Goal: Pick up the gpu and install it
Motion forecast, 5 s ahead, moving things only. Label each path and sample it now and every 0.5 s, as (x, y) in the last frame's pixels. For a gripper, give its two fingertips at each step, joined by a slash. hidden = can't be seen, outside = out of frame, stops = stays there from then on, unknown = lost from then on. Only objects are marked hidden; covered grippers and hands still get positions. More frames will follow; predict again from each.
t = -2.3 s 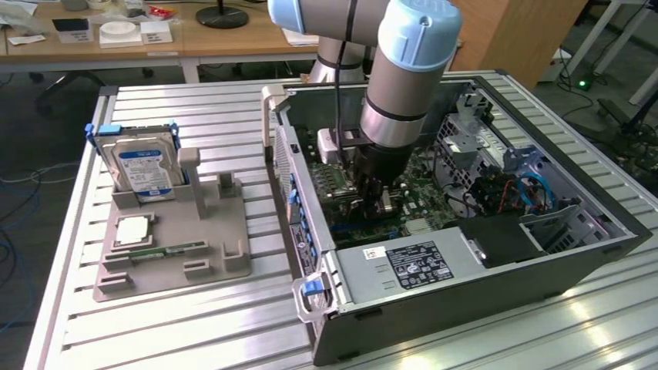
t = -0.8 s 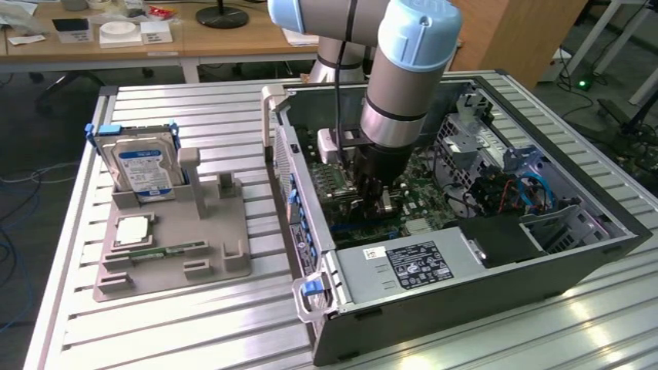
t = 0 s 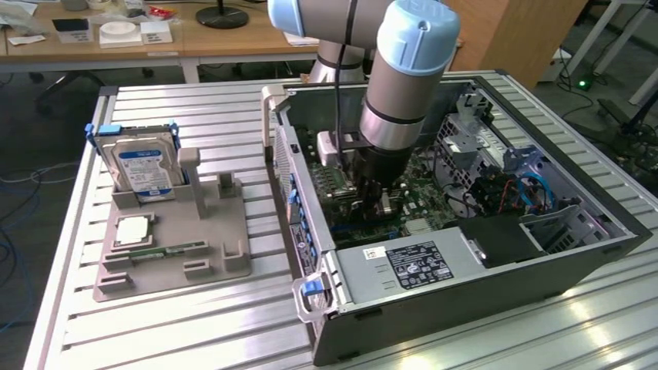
gripper: (359, 214)/(362, 223) (359, 214)/(362, 223) (359, 213)/(362, 223) (360, 208)/(364, 220) (362, 200)/(367, 212) (364, 194)/(368, 207) (365, 189)/(370, 202) (366, 190)/(369, 200) stops

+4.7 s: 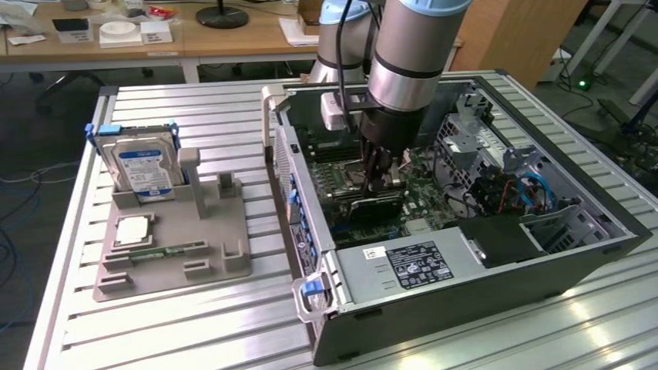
gripper: (367, 195)/(367, 195) (367, 195)/(367, 195) (367, 195)/(367, 195) (361, 196)/(361, 196) (352, 198)/(352, 198) (346, 199)/(346, 199) (341, 200)/(341, 200) (340, 200)/(340, 200) (340, 197)/(340, 197) (341, 191)/(341, 192) (334, 192)/(334, 193)

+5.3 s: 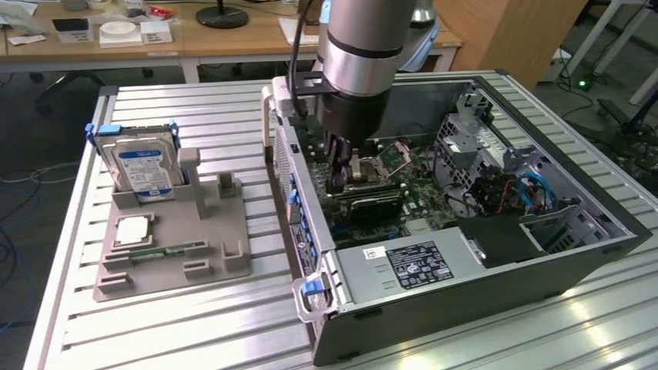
gripper: (333, 191)/(333, 191) (328, 192)/(328, 192) (323, 193)/(323, 193) (318, 194)/(318, 194) (318, 195)/(318, 195) (317, 198)/(317, 198) (322, 198)/(323, 199) (332, 200)/(332, 200) stops

